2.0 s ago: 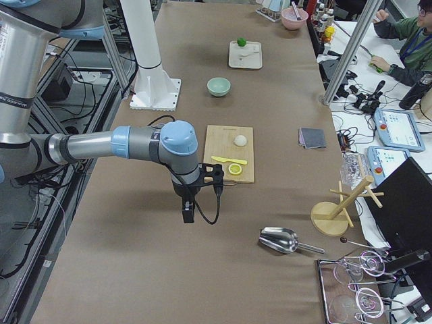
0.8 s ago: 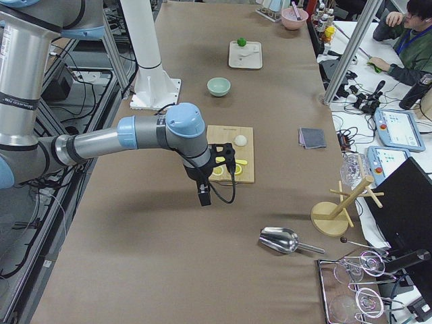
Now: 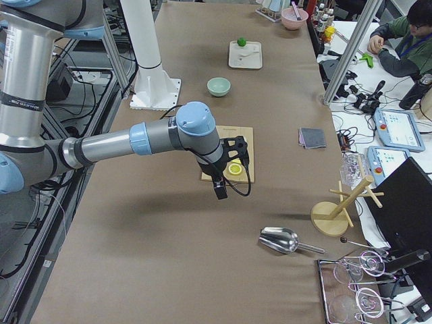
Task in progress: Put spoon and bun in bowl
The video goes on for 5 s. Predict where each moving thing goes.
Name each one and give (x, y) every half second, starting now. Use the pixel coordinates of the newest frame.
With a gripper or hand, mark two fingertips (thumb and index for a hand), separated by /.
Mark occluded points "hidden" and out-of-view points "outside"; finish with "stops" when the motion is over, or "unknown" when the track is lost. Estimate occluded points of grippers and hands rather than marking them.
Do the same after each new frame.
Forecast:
robot's left gripper: outside (256, 5)/(254, 11) (253, 23)/(254, 29) (254, 37)/(256, 42) (253, 46)/(256, 51) (252, 50)/(255, 54) (254, 53)/(254, 54) (253, 52)/(254, 52) (245, 59)/(245, 59) (231, 75)/(231, 75) (226, 79)/(227, 79)
robot's right gripper: (219, 173)/(224, 196) (234, 151)/(235, 172) (242, 137)/(239, 154) (244, 130)/(240, 146) stops

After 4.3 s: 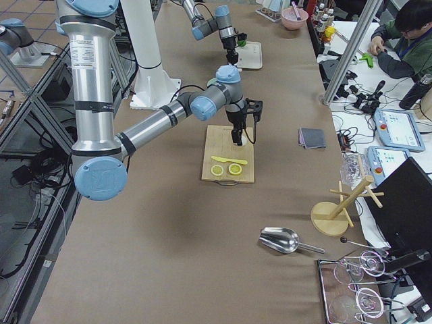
white bun: (240, 140) (240, 140) (240, 140) (240, 140) (240, 140) (240, 140) (240, 140) (240, 140) (240, 140) (241, 135) (240, 125)
hand on the right: (381, 47)/(376, 54) (381, 47)/(376, 54) (381, 47)/(376, 54) (381, 47)/(376, 54) (381, 47)/(376, 54) (381, 47)/(376, 54) (381, 47)/(376, 54) (388, 41)/(383, 47) (395, 34)/(392, 39) (398, 20)/(398, 21) (398, 6)/(402, 1)
robot's left gripper: (235, 71)/(235, 71) (227, 79)/(227, 79) (223, 80)/(225, 80) (226, 69)/(229, 71) (241, 42)/(240, 47) (245, 24)/(243, 29) stops
robot's right gripper: (244, 129)/(240, 145) (244, 129)/(240, 144) (244, 129)/(240, 145) (243, 128)/(239, 144) (240, 124)/(238, 138) (236, 125)/(235, 138) (241, 130)/(240, 139) (242, 132)/(241, 140) (241, 134)/(240, 141) (240, 137)/(240, 141) (241, 122)/(241, 123)

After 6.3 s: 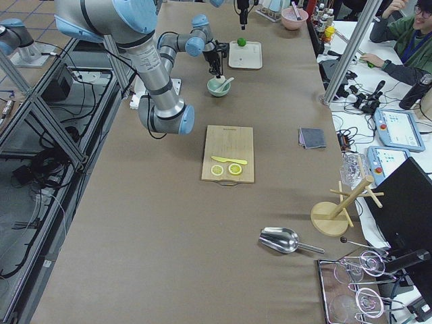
white bun: (219, 79) (218, 82) (217, 85) stops
hand on the left: (367, 55)/(360, 57) (367, 55)/(361, 57) (367, 55)/(361, 57) (367, 55)/(361, 57) (368, 53)/(362, 55) (369, 52)/(363, 54) (369, 52)/(364, 54) (369, 53)/(363, 56) (373, 49)/(368, 53) (377, 47)/(371, 50) (376, 47)/(370, 50)
hand on the right: (402, 7)/(407, 2) (402, 7)/(407, 2) (402, 6)/(406, 2) (402, 5)/(406, 1) (400, 6)/(404, 1) (397, 6)/(402, 1) (395, 12)/(396, 10) (392, 25)/(385, 31) (389, 15)/(388, 13) (388, 9)/(389, 2) (389, 10)/(388, 2)
robot's left gripper: (246, 24)/(243, 30) (246, 25)/(243, 30) (246, 23)/(244, 29) (244, 17)/(241, 25) (241, 1)/(236, 7) outside stops
robot's right gripper: (219, 76)/(219, 78) (221, 67)/(218, 76) (237, 70)/(234, 81) (254, 88)/(253, 100) (259, 127)/(264, 142) (237, 184)/(242, 205) (213, 212)/(215, 237) (210, 212)/(212, 237) stops

